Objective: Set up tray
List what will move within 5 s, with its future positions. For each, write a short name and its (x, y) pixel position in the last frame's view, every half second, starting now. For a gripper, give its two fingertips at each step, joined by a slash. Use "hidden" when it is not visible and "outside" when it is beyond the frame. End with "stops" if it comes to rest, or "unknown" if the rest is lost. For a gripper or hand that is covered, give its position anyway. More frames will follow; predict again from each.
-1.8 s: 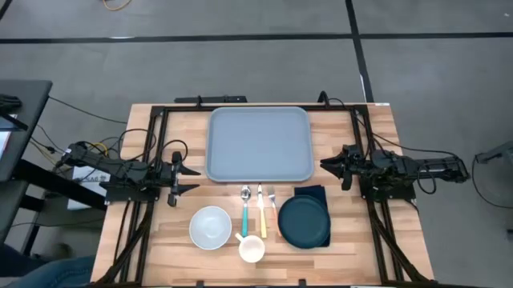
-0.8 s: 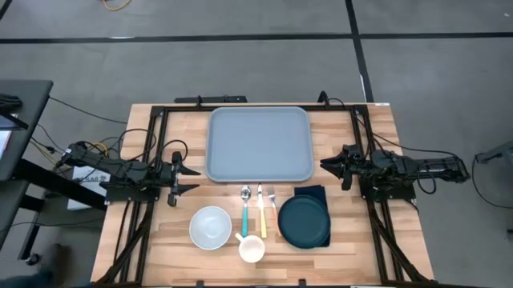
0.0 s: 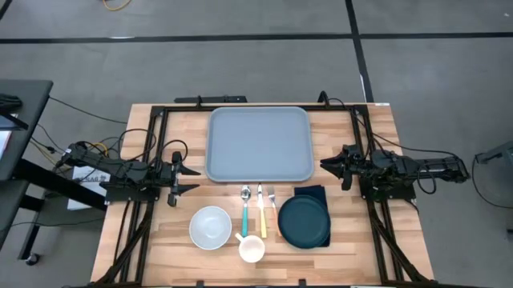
robot's left gripper: (201, 176)/(200, 186) (201, 176)/(200, 186) (201, 176)/(200, 186) (199, 182)/(196, 193) (196, 175)/(194, 186) (207, 177)/(205, 188) (236, 194)/(233, 205) (251, 211)/(249, 221) (250, 213)/(250, 223) (250, 216)/(251, 227) (248, 222)/(248, 233)
robot's right gripper: (320, 165)/(320, 162) (320, 165)/(320, 162) (320, 165)/(320, 162) (320, 165)/(320, 162) (320, 164)/(320, 161) (323, 181)/(322, 176) (326, 179)/(324, 175) (323, 198)/(321, 193) (321, 198)/(318, 193) stops

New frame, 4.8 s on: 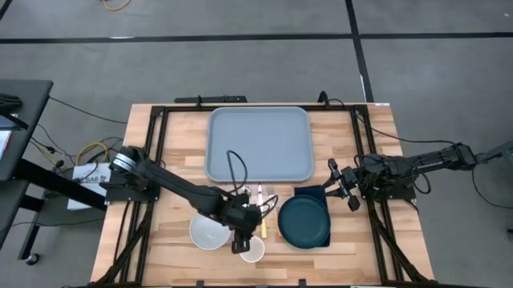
white cup: (252, 249) (252, 249) (252, 249) (252, 249) (252, 249) (252, 249) (252, 249) (251, 248) (251, 244) (250, 240) (247, 218)
robot's left gripper: (252, 226)/(252, 236) (249, 224)/(249, 234) (247, 231)/(245, 241) (247, 231)/(245, 241) (251, 230)/(249, 240) (252, 231)/(250, 241) (251, 232)/(250, 242) (251, 235)/(250, 239) (250, 237)/(250, 237) (254, 240)/(254, 240) (248, 201)/(248, 201)

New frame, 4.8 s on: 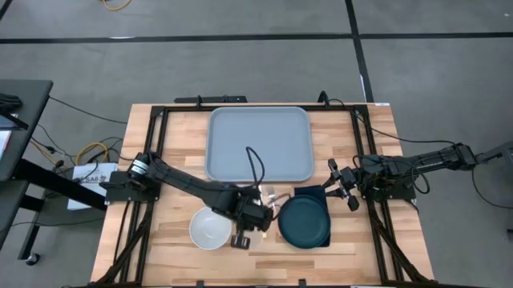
white cup: (250, 237) (243, 191) (235, 146) (222, 114) stops
robot's left gripper: (253, 223)/(253, 223) (245, 177)/(244, 177) (237, 132)/(237, 132) (228, 99)/(228, 99) (222, 107)/(222, 107) (223, 108)/(223, 108) (223, 107)/(223, 107) (220, 106)/(220, 106) stops

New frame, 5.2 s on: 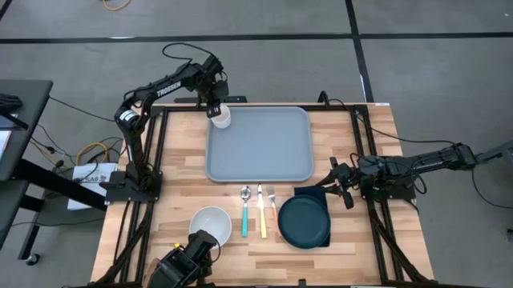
robot's left gripper: (219, 104)/(220, 106) (219, 104)/(220, 107) (217, 101)/(218, 106) (217, 96)/(218, 101) (228, 124)/(227, 130) (225, 169)/(223, 175) (243, 187)/(241, 193) (256, 187)/(254, 195) (263, 180)/(261, 188) stops
robot's right gripper: (317, 191)/(316, 187) (317, 191)/(316, 187) (317, 191)/(316, 187) (317, 191)/(316, 187) (317, 190)/(315, 186) (313, 187)/(312, 183) (313, 185)/(312, 181) (317, 189)/(317, 185) (320, 200)/(319, 197) (316, 199)/(316, 195) (313, 201)/(314, 197)

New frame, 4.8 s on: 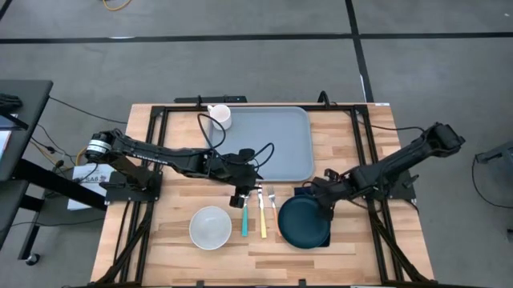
dark teal plate: (304, 222) (304, 221) (310, 226) (309, 227) (299, 208) (289, 185) (287, 174) (289, 173) (286, 174) (283, 174) (282, 170)
robot's left gripper: (264, 180)/(262, 187) (263, 181)/(262, 188) (263, 181)/(262, 188) (264, 181)/(262, 188) (266, 178)/(266, 186) (266, 159)/(268, 165) (266, 151)/(268, 157) (268, 161)/(270, 167) (270, 160)/(271, 166) (269, 159)/(270, 165) (266, 146)/(269, 152)
robot's right gripper: (314, 200)/(315, 196) (315, 202)/(316, 198) (317, 203)/(317, 203) (310, 200)/(310, 200) (300, 181)/(300, 180) (295, 155)/(295, 155) (293, 147)/(293, 147) (298, 148)/(298, 148) (293, 151)/(293, 151) (293, 149)/(293, 149) (294, 146)/(294, 146)

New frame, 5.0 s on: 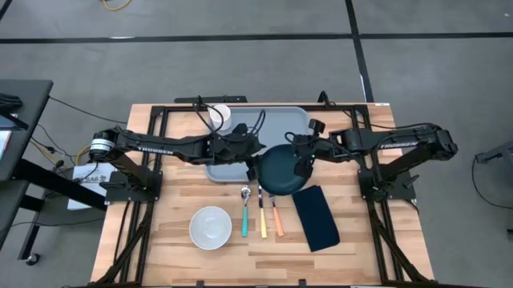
dark teal plate: (282, 170) (283, 166) (279, 166) (275, 168) (262, 163) (242, 145) (244, 143) (246, 142) (251, 145) (233, 142) (222, 140)
robot's left gripper: (266, 146)/(269, 152) (265, 141)/(268, 148) (267, 145)/(267, 145) (267, 147)/(267, 147) (257, 138)/(257, 138) (240, 119)/(240, 119) (237, 122)/(237, 122) (237, 121)/(237, 121) (236, 128)/(236, 128) (234, 120)/(234, 120) (231, 113)/(231, 113)
robot's right gripper: (294, 146)/(294, 146) (292, 144)/(292, 143) (292, 144)/(292, 144) (291, 147)/(292, 142) (292, 147)/(295, 137) (296, 148)/(300, 138) (303, 152)/(306, 142) (311, 155)/(314, 145) (318, 159)/(320, 150) (318, 163)/(320, 154) (314, 164)/(316, 156)

